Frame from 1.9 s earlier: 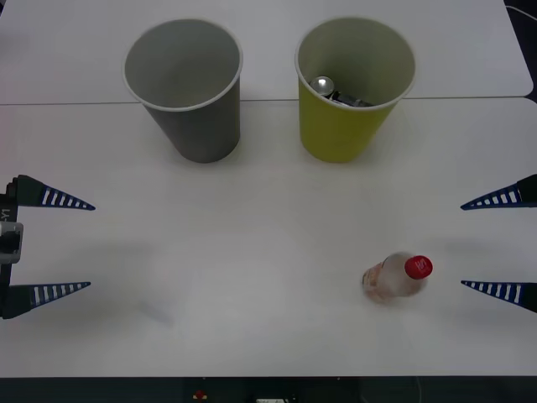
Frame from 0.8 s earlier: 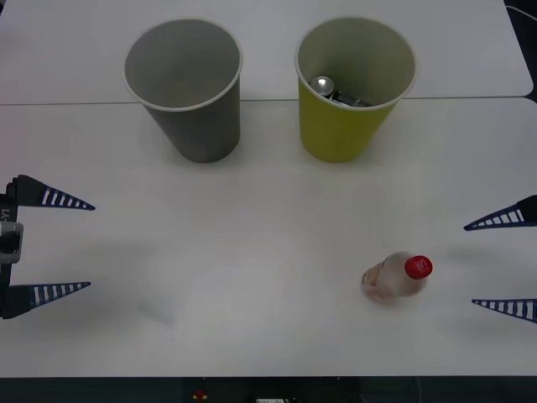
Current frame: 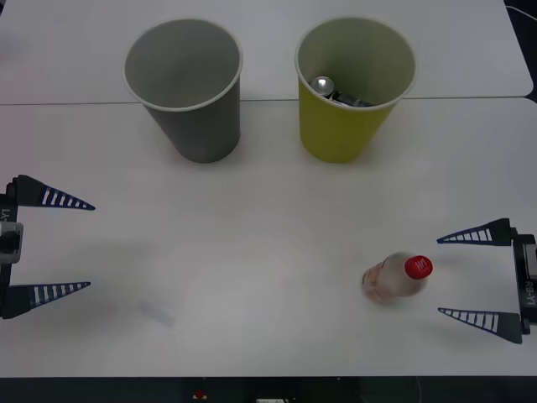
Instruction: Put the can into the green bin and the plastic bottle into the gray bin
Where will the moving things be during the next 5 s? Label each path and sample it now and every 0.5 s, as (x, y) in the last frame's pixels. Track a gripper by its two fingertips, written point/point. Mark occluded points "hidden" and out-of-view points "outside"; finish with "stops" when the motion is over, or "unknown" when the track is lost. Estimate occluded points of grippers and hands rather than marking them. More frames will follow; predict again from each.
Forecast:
plastic bottle with red cap: (396, 277) (396, 277) (398, 277) (400, 276) (403, 273) (404, 269) (382, 248) (350, 220) (311, 178) (270, 123) (230, 68)
robot's right gripper: (444, 307)/(442, 244) (416, 308)/(419, 247) (387, 306)/(394, 248) (387, 286)/(389, 266) (388, 283)/(389, 273) (388, 274)/(389, 263) (366, 253)/(369, 242) (331, 226)/(335, 217) (298, 186)/(303, 177) (260, 131)/(265, 121) (209, 57)/(216, 50)

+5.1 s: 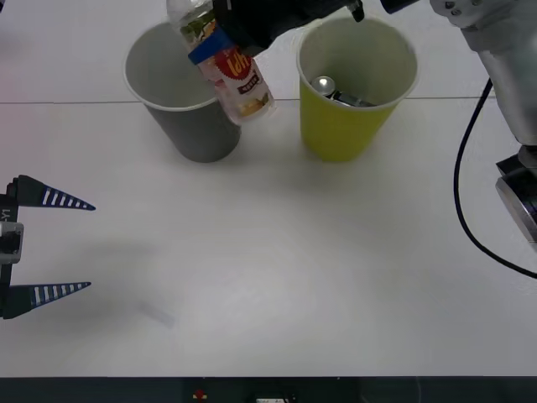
plastic bottle with red cap: (219, 53) (192, 44) (164, 34) (175, 75) (194, 84) stops
robot's right gripper: (196, 45)/(203, 38) (152, 11)/(160, 5) (134, 15)/(144, 7) (110, 25)/outside (149, 33)/outside (220, 76)/(252, 20) (294, 132)/(319, 68) (372, 195)/(381, 123) (420, 242)/(422, 167) (440, 272)/(440, 197) (449, 277)/(448, 204)

